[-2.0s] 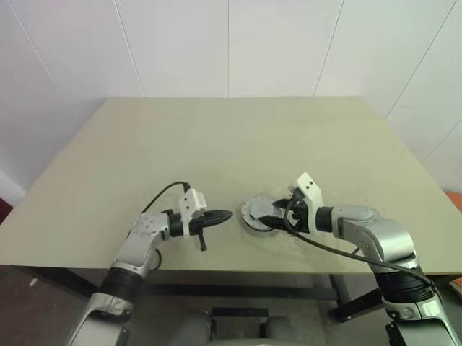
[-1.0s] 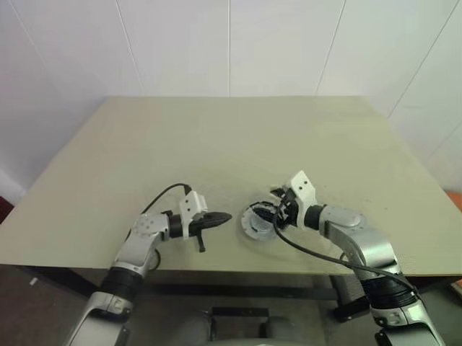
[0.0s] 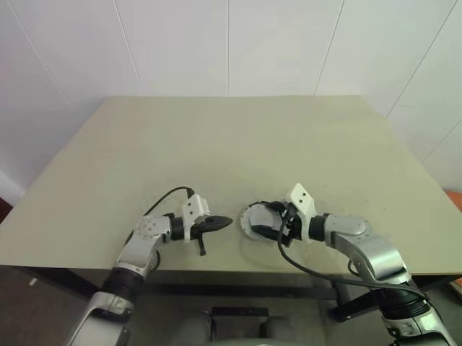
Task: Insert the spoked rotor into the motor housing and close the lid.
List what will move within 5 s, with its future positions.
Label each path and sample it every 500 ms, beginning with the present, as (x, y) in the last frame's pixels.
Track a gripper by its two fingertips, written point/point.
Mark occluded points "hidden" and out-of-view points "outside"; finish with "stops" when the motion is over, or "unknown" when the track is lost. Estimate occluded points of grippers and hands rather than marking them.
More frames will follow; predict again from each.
round grey lid: (261, 220) (260, 216) (259, 212) (260, 208) (264, 193) (266, 200) (268, 204) (270, 206) (274, 208) stops
round motor housing: (261, 221) (260, 217) (259, 214) (260, 212) (264, 206) (266, 207) (268, 209) (270, 211) (274, 213) stops
right gripper: (250, 227)/(264, 205) (250, 223)/(263, 202) (249, 220)/(262, 199) (250, 213)/(264, 196) (256, 198)/(271, 184) (258, 206)/(271, 188) (259, 211)/(272, 191) (262, 213)/(274, 192) (266, 216)/(278, 195) stops

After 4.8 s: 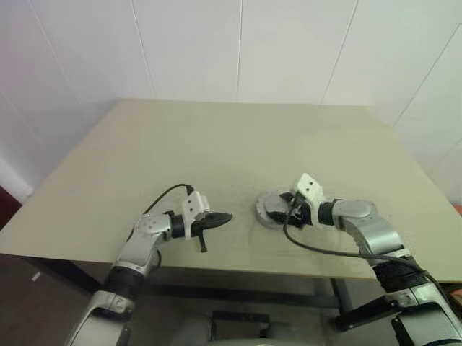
round grey lid: (276, 208) (275, 208) (283, 208) (280, 224) (277, 231) (279, 233) (280, 233) (281, 231) (280, 231) (282, 231) (284, 232)
round motor housing: (275, 212) (275, 212) (282, 212) (279, 229) (276, 234) (278, 236) (279, 236) (279, 235) (279, 234) (280, 235) (282, 236)
left gripper: (232, 215)/(232, 217) (234, 215)/(234, 217) (234, 215)/(234, 217) (236, 213)/(236, 215) (237, 210)/(237, 213) (239, 210)/(239, 212) (240, 210)/(240, 212) (241, 210)/(241, 213) (242, 212)/(242, 214) (250, 209)/(250, 211) (260, 204)/(260, 207)
right gripper: (267, 213)/(279, 195) (266, 213)/(279, 195) (274, 216)/(286, 197) (275, 234)/(281, 211) (273, 241)/(276, 216) (274, 244)/(276, 218) (276, 243)/(278, 217) (276, 241)/(278, 216) (275, 240)/(278, 216) (277, 241)/(280, 216) (279, 243)/(282, 217)

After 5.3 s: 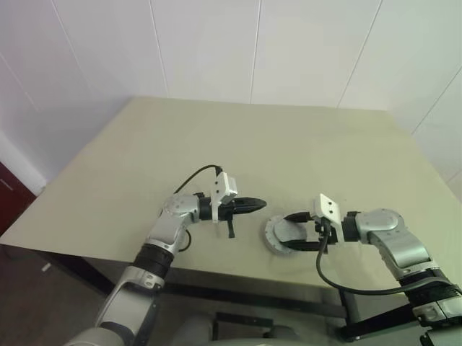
round grey lid: (285, 233) (286, 234) (287, 234) (288, 233) (286, 234) (286, 234) (284, 234) (282, 233) (280, 232) (274, 229) (272, 225)
round motor housing: (284, 236) (285, 237) (285, 238) (285, 237) (284, 238) (283, 238) (282, 237) (280, 236) (278, 236) (272, 233) (270, 229)
left gripper: (266, 202)/(266, 205) (282, 219)/(282, 221) (289, 227)/(288, 230) (288, 225)/(287, 227) (283, 223)/(282, 225) (282, 222)/(281, 225) (280, 222)/(279, 224) (279, 222)/(278, 224) (278, 221)/(277, 224) (278, 221)/(277, 223) (277, 217)/(276, 219)
right gripper: (281, 244)/(284, 218) (282, 244)/(285, 218) (283, 243)/(286, 218) (286, 243)/(293, 218) (297, 245)/(302, 223) (299, 247)/(303, 225) (302, 244)/(308, 226) (297, 245)/(302, 235) (290, 249)/(294, 245) (278, 247)/(282, 248) (277, 235)/(284, 240)

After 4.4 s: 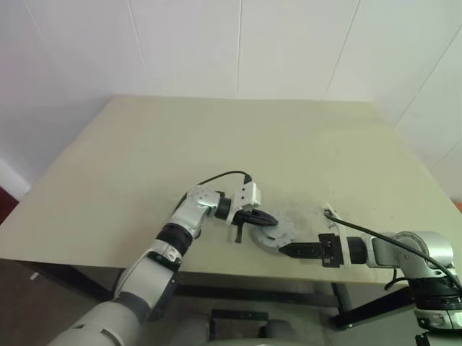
round grey lid: (274, 230) (272, 226) (270, 222) (269, 221) (262, 224) (260, 224) (257, 225) (253, 209) (243, 185) (236, 179) (231, 176)
round motor housing: (272, 234) (270, 230) (269, 226) (268, 225) (262, 226) (260, 227) (257, 227) (253, 212) (243, 187) (236, 182) (231, 179)
left gripper: (278, 221)/(277, 224) (277, 218)/(276, 220) (276, 214)/(276, 216) (275, 212)/(274, 214) (276, 206)/(275, 208) (267, 186)/(267, 188) (258, 161)/(257, 164) (245, 158)/(245, 161) (204, 160)/(204, 164) (206, 162)/(206, 175) (210, 166)/(210, 184)
right gripper: (278, 249)/(282, 250) (277, 238)/(283, 242) (276, 226)/(284, 234) (276, 229)/(283, 234) (279, 230)/(282, 233) (277, 229)/(280, 231) (274, 228)/(278, 231) (271, 208)/(274, 213) (261, 187)/(263, 195) (253, 182)/(256, 189) (249, 179)/(252, 186)

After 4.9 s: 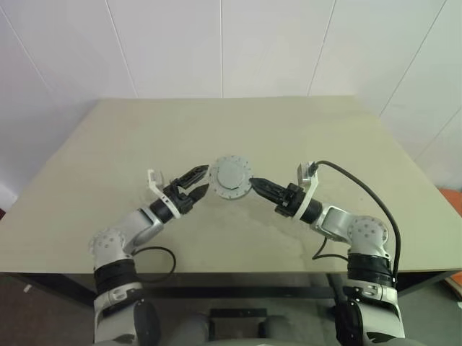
round grey lid: (231, 176) (232, 175) (232, 175) (233, 171) (236, 165) (238, 158) (210, 144) (188, 145) (170, 155) (149, 162) (145, 169)
round motor housing: (231, 180) (232, 179) (232, 178) (233, 175) (236, 169) (238, 163) (210, 148) (188, 149) (170, 159) (149, 167) (146, 173)
left gripper: (209, 165)/(209, 184) (215, 167)/(214, 184) (221, 170)/(218, 183) (224, 168)/(221, 181) (225, 162)/(223, 176) (226, 157)/(226, 172) (200, 144)/(204, 159) (180, 145)/(183, 158) (165, 154)/(167, 166) (147, 160)/(149, 172) (149, 162)/(141, 176)
right gripper: (249, 179)/(252, 186) (249, 179)/(252, 186) (249, 179)/(252, 187) (247, 177)/(249, 185) (243, 173)/(243, 184) (238, 169)/(237, 182) (232, 177)/(239, 178) (229, 189)/(242, 176) (229, 197)/(242, 178) stops

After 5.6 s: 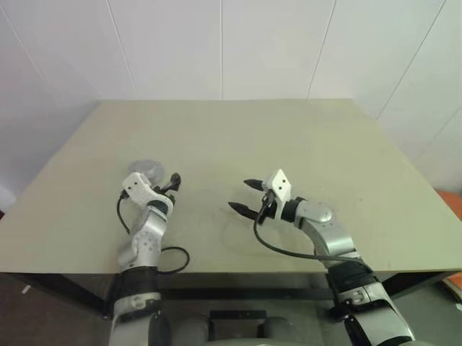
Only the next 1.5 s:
left gripper: (176, 174)/(152, 185) (206, 164)/(186, 158) (213, 173)/(194, 159) (214, 176)/(195, 160)
right gripper: (228, 203)/(243, 181) (252, 185)/(269, 169) (261, 191)/(276, 174) (263, 188)/(279, 170)

